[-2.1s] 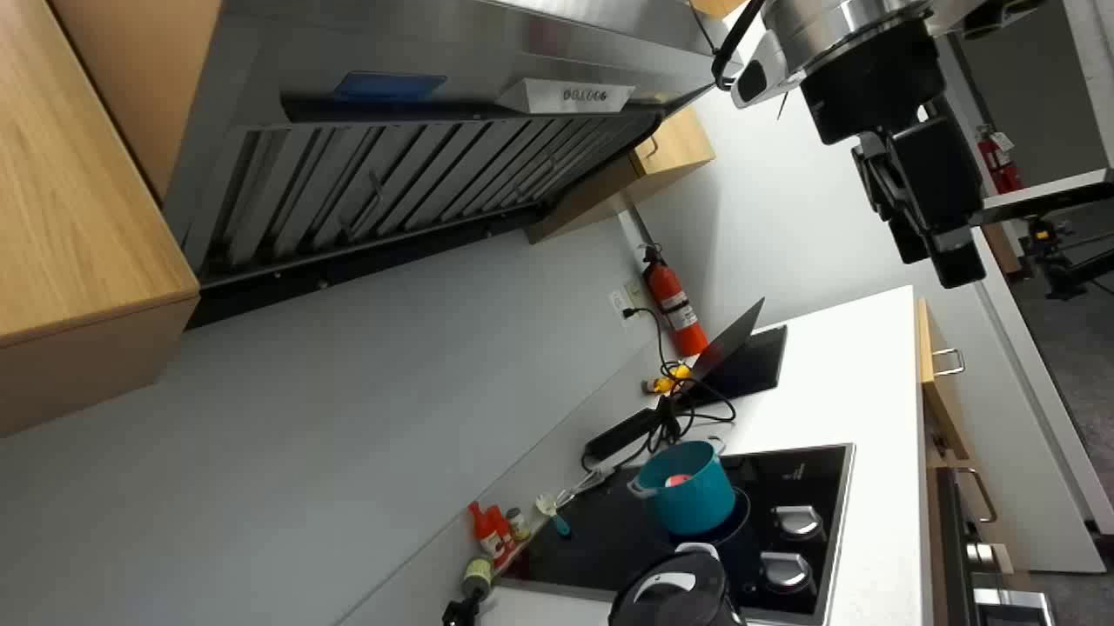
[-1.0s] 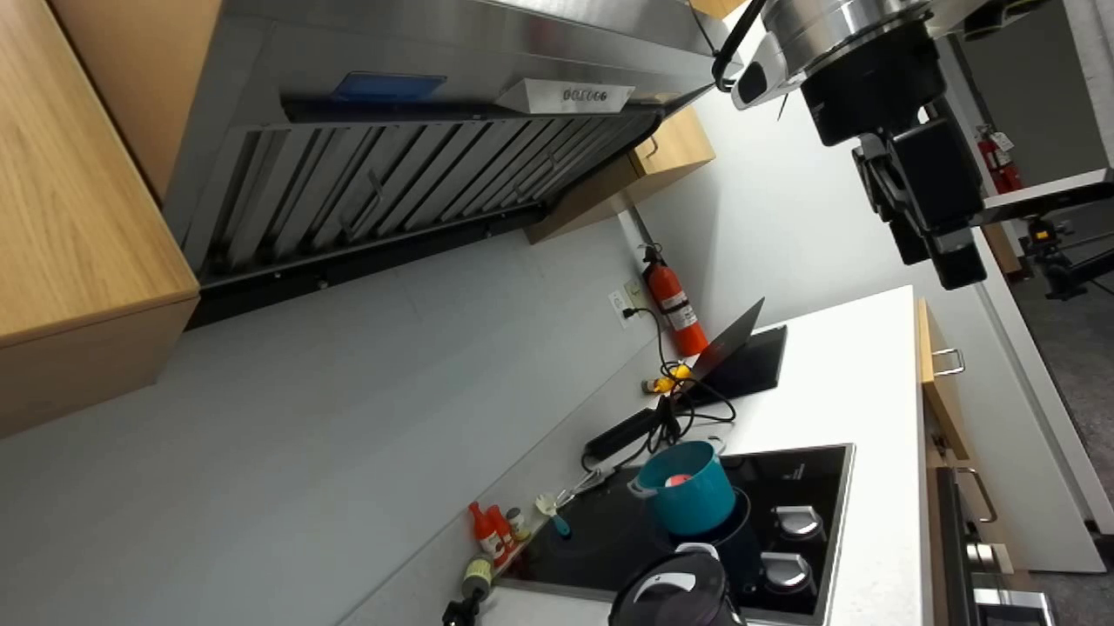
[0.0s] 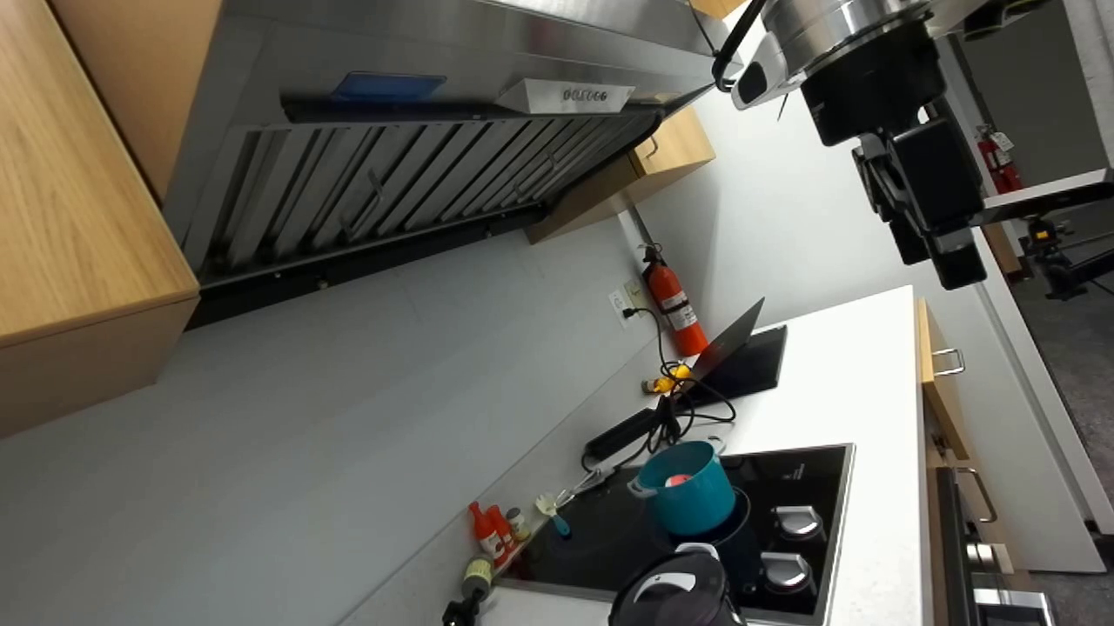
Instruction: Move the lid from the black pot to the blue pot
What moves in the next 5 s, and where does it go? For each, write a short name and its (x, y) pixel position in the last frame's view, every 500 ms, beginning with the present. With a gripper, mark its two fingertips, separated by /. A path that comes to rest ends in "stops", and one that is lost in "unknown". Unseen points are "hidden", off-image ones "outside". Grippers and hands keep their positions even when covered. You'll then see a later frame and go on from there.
gripper: (920, 257)/(961, 280) (934, 275)/(981, 301) (928, 331)/(991, 372) (869, 383)/(914, 438) (816, 410)/(837, 470) (805, 423)/(822, 488) (806, 427)/(826, 493) (744, 455)/(751, 524) (705, 491)/(699, 562) (702, 513)/(680, 586) (688, 520)/(660, 594)

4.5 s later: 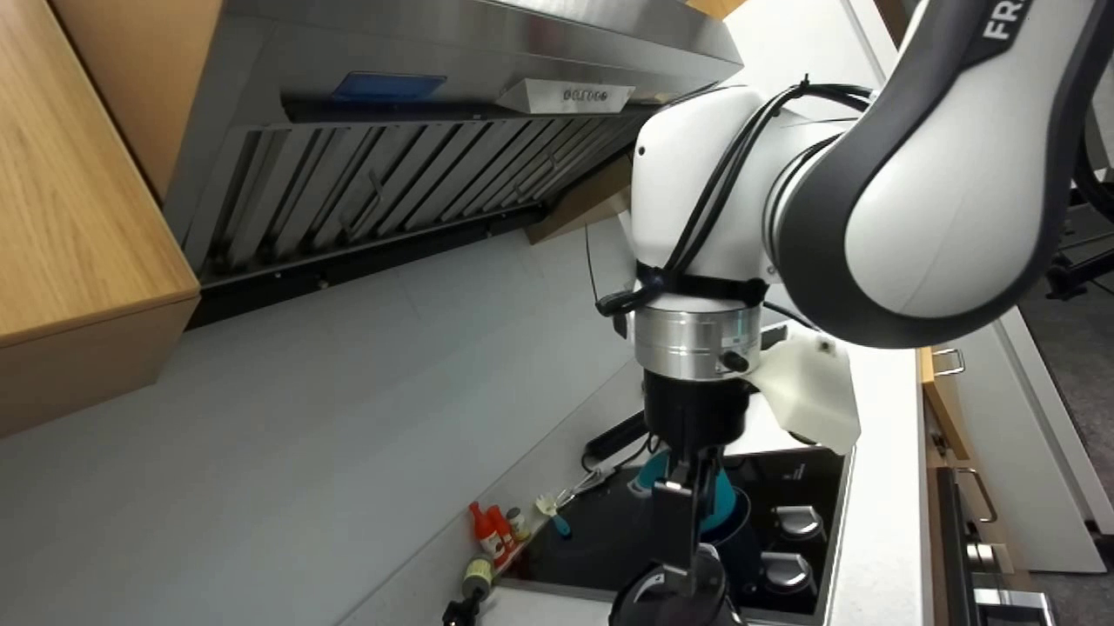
glass pot lid: (668, 595) (668, 595) (668, 595) (667, 594) (665, 593) (654, 580) (645, 562) (654, 516) (664, 469) (678, 463) (677, 464)
gripper: (702, 512)/(681, 585) (690, 520)/(662, 594) (681, 528)/(650, 600) (670, 559)/(649, 609) (652, 577)/(647, 587) (649, 574)/(644, 585) (632, 541)/(627, 551) (636, 481)/(631, 488) (657, 448)/(651, 454) (675, 446)/(669, 451) (675, 450)/(669, 455)

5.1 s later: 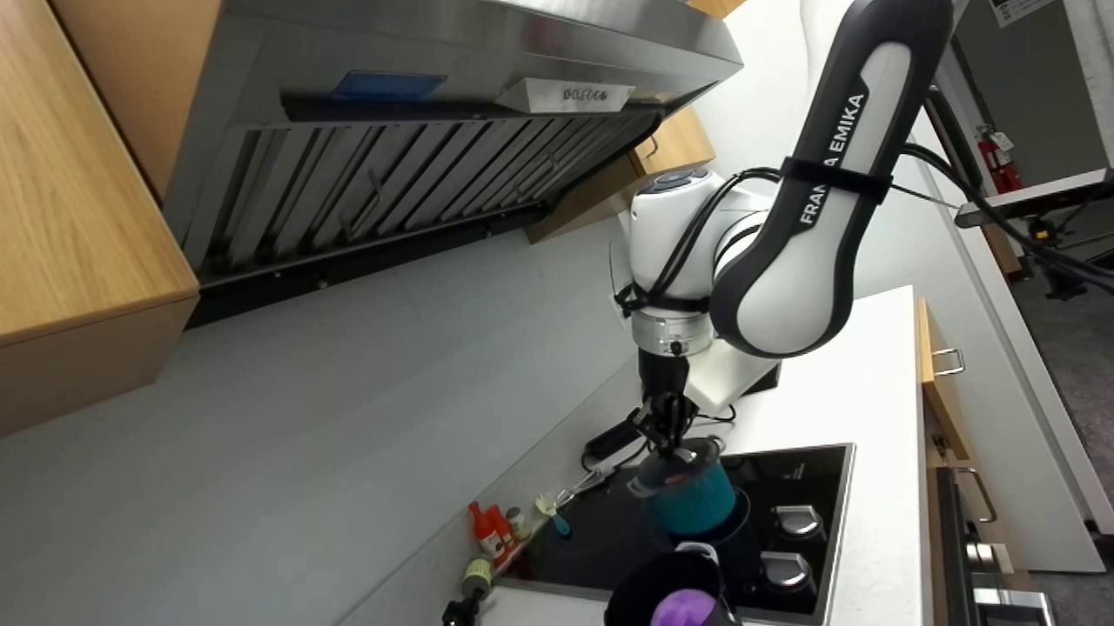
gripper: (674, 450)/(668, 455) (672, 442)/(666, 447) (665, 444)/(659, 449) (665, 449)/(658, 455) (663, 443)/(632, 469) (663, 438)/(621, 472) (683, 458)/(641, 495) (698, 472)/(656, 518) (713, 476)/(673, 532) (760, 478)/(721, 545) (789, 459)/(752, 534)

